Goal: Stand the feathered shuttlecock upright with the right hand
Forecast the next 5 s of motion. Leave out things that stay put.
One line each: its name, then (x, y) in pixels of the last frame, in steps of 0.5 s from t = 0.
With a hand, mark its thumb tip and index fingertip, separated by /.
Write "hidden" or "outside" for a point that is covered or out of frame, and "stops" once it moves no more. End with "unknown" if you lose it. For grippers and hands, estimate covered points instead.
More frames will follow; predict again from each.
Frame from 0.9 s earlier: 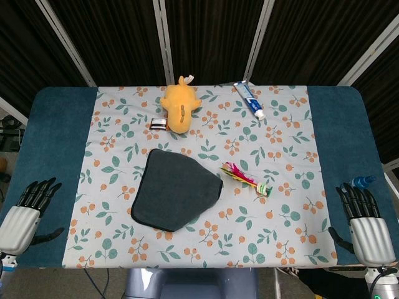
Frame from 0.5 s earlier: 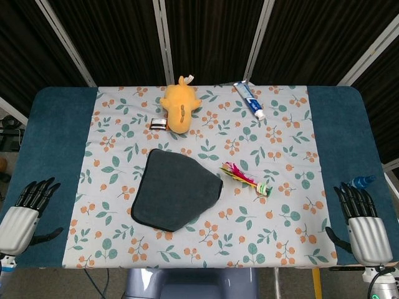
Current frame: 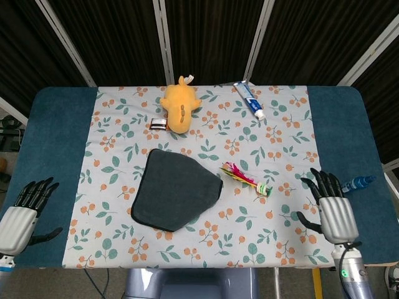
colorful feathered shuttlecock: (246, 179) (246, 179) (246, 179) (246, 179) (246, 179) (246, 179) (243, 177) (245, 167) (272, 171) (270, 172) (284, 174)
right robot hand: (297, 212)/(301, 178) (243, 191)/(245, 174) (232, 183)/(236, 171) (227, 178)/(230, 170) (223, 176)/(226, 171) (223, 174)/(226, 171) (223, 170)/(224, 168) (247, 162)/(250, 159) (266, 166)/(269, 163) (275, 168)/(279, 166) (282, 170)/(285, 168)

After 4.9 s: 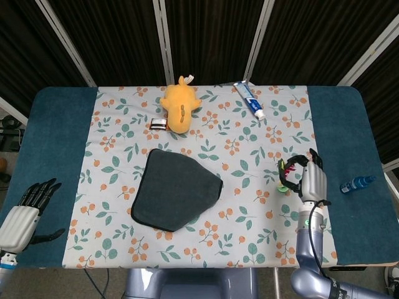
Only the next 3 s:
colorful feathered shuttlecock: (285, 174) (280, 177) (281, 176) (281, 177) (280, 183) (280, 189) (280, 189)
right robot hand: (281, 169)/(284, 167) (286, 174)/(289, 171) (286, 173)/(289, 171) (287, 176)/(290, 171) (289, 181)/(294, 169) (301, 189)/(317, 162) (320, 212)/(329, 173)

